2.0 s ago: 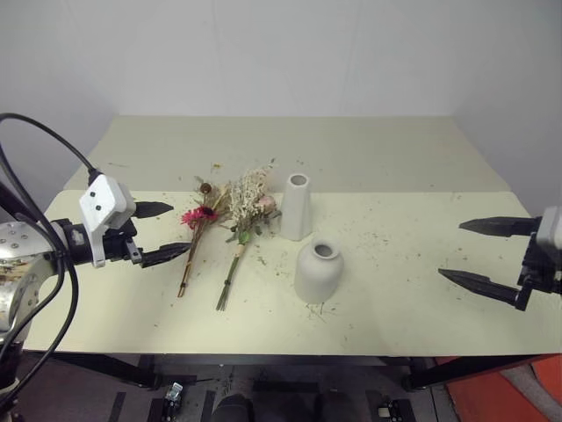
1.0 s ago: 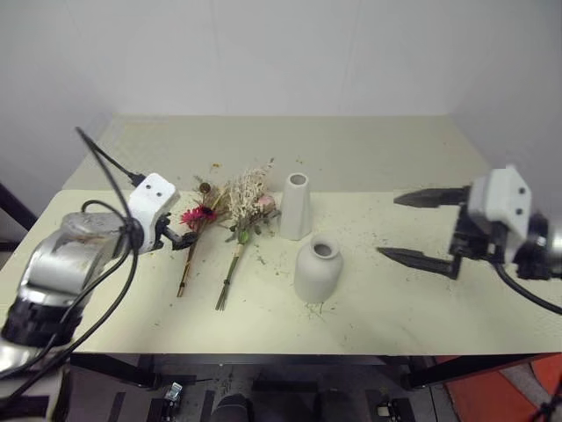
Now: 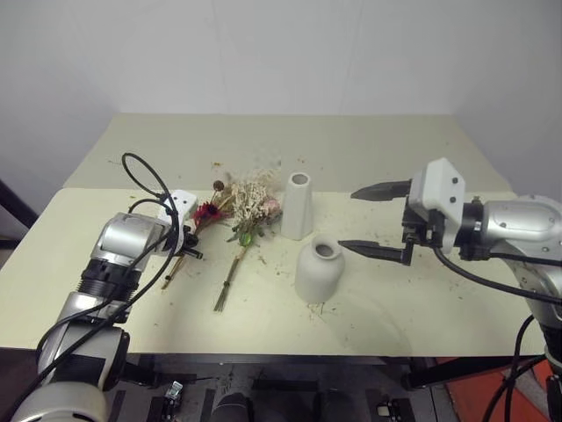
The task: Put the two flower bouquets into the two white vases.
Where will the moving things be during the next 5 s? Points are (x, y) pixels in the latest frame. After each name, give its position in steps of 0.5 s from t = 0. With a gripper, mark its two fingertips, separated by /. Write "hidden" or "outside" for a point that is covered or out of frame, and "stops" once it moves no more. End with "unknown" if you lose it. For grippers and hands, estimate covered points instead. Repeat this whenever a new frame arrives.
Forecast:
red daisy bouquet: (204, 221) (208, 164) (213, 98) (227, 47) (266, 53) (275, 58) (283, 66) (294, 73) (313, 89) (337, 119) (340, 121)
left gripper: (186, 238)/(192, 242) (203, 182)/(208, 184) (223, 117)/(227, 117) (249, 69)/(252, 68) (284, 81)/(288, 81) (289, 96)/(292, 96) (295, 110)/(299, 111) (301, 123)/(305, 124) (298, 135)/(307, 144) (278, 149)/(298, 175) (226, 163)/(252, 183)
right gripper: (350, 196)/(337, 242) (364, 200)/(345, 243) (380, 203)/(355, 244) (394, 207)/(363, 244) (400, 215)/(367, 251) (399, 214)/(365, 249) (398, 215)/(365, 250) (398, 215)/(366, 250) (399, 215)/(367, 250) (399, 216)/(367, 251) (392, 216)/(364, 254)

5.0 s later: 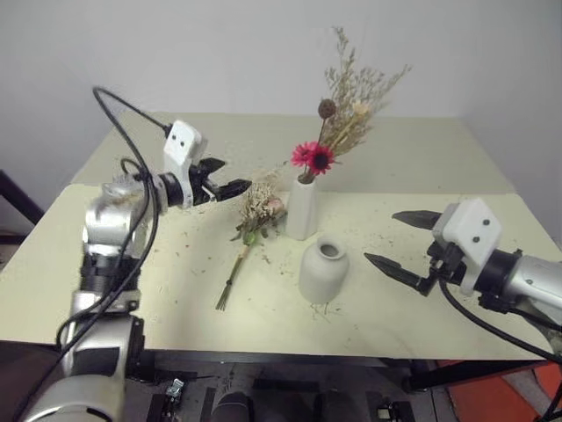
red daisy bouquet: (340, 121) (324, 121) (337, 121) (337, 121) (335, 121) (343, 122) (336, 122) stops
pink rose bouquet: (251, 221) (242, 223) (251, 222) (243, 209) (199, 146) (204, 46) (275, 62) (310, 71) (344, 81) (348, 103) (336, 138)
left gripper: (226, 163)/(252, 183) (230, 221)/(253, 245) (235, 242)/(258, 263) (233, 234)/(240, 238) (197, 171)/(203, 173) (227, 39)/(232, 40) (306, 84)/(311, 88) (335, 123)/(339, 127) (364, 161)/(366, 167) (360, 187)/(362, 193) (355, 201)/(355, 220)
right gripper: (392, 216)/(364, 254) (388, 209)/(364, 247) (386, 208)/(361, 246) (390, 212)/(365, 250) (396, 215)/(370, 251) (413, 221)/(386, 259) (447, 255)/(422, 301) (452, 255)/(425, 300) (458, 256)/(427, 300) (455, 256)/(423, 298) (454, 257)/(422, 299)

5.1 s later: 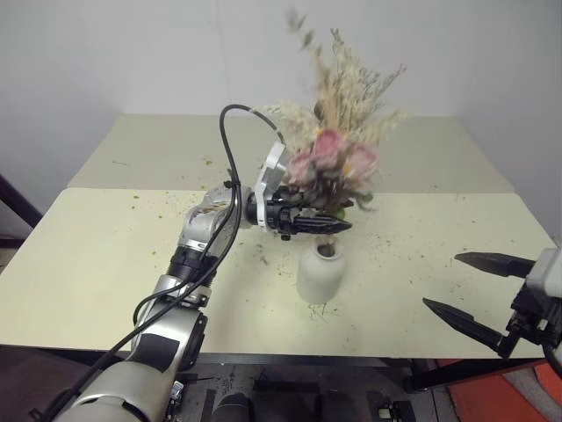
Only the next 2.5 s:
pink rose bouquet: (333, 145) (328, 162) (323, 164) (325, 164) (323, 164) (316, 164)
left gripper: (354, 203)/(353, 225) (312, 207)/(309, 242) (246, 195)/(251, 236) (180, 190)/(195, 234) (189, 185)/(205, 230) (198, 189)/(212, 235)
right gripper: (454, 257)/(422, 299) (453, 254)/(422, 295) (459, 244)/(430, 284) (467, 229)/(442, 267) (478, 230)/(450, 266) (483, 225)/(453, 258)

